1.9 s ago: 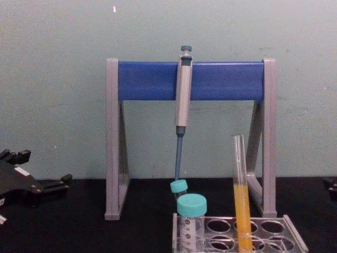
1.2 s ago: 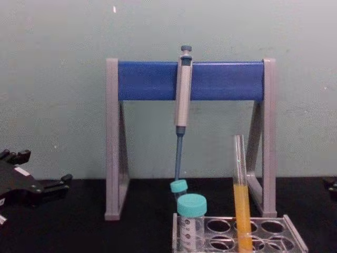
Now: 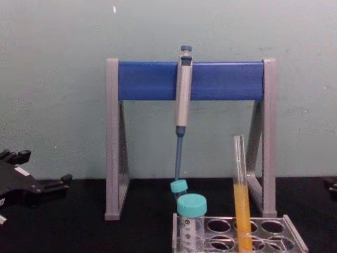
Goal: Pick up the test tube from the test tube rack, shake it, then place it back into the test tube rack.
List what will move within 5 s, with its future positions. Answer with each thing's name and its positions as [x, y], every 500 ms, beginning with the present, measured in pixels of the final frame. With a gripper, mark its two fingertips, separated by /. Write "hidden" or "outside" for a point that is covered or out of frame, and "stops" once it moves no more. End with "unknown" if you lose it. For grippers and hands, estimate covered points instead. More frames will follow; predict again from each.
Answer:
right gripper: [324, 184]/[336, 166] [324, 183]/[336, 166] [326, 185]/[336, 167] [324, 190]/[336, 172] [301, 194]/[326, 177] [265, 196]/[298, 180] [232, 197]/[264, 182] [214, 195]/[248, 181] [213, 194]/[246, 180] [217, 192]/[241, 182] [223, 189]/[235, 185]

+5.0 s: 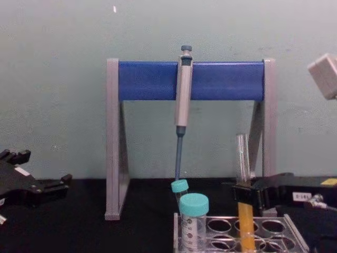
glass test tube with orange liquid: [245, 200] [244, 198] [248, 190] [252, 167] [250, 138] [245, 123] [279, 130] [256, 151] [246, 129] [256, 126] [268, 143]
right gripper: [223, 189]/[235, 185] [222, 188]/[235, 183] [226, 179]/[237, 174] [230, 156]/[240, 150] [229, 128]/[239, 122] [223, 114]/[233, 109] [256, 121]/[267, 115] [232, 140]/[241, 133] [224, 119]/[234, 113] [235, 117]/[246, 111] [245, 133]/[255, 127]

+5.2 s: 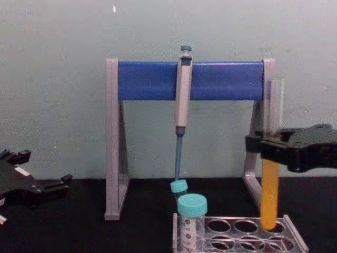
glass test tube with orange liquid: [272, 154] [232, 137] [241, 133] [250, 129] [245, 130] [240, 130] [240, 130] [246, 127] stops
right gripper: [247, 143]/[256, 137] [210, 125]/[221, 120] [220, 122]/[230, 117] [230, 119]/[240, 114] [224, 120]/[235, 114] [219, 120]/[230, 115] [219, 119]/[229, 114] [226, 117]/[237, 113] stops

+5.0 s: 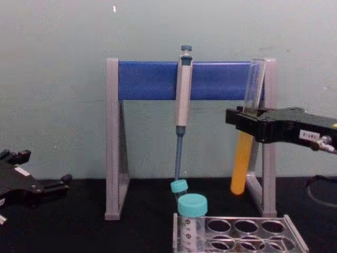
glass test tube with orange liquid: [247, 127] [248, 127] [249, 126] [254, 143] [254, 156] [252, 165] [251, 173] [248, 187] [247, 197] [247, 200] [245, 201]
right gripper: [227, 116]/[237, 112] [227, 116]/[238, 112] [227, 116]/[238, 111] [231, 133]/[242, 127] [231, 145]/[241, 139] [230, 154]/[240, 148] [229, 163]/[239, 157] [226, 176]/[236, 170] [225, 185]/[235, 179] [225, 189]/[235, 183] [223, 191]/[238, 183]

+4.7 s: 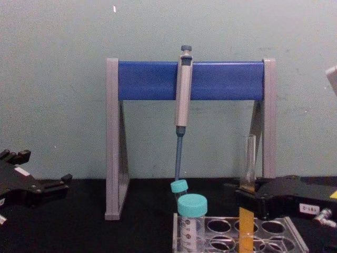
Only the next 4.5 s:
right gripper: [225, 190]/[235, 184] [221, 191]/[240, 183] [217, 194]/[245, 181] [216, 195]/[251, 178] [267, 189]/[299, 172] [316, 194]/[336, 177] [309, 216]/[336, 199] [304, 233]/[336, 218] stops

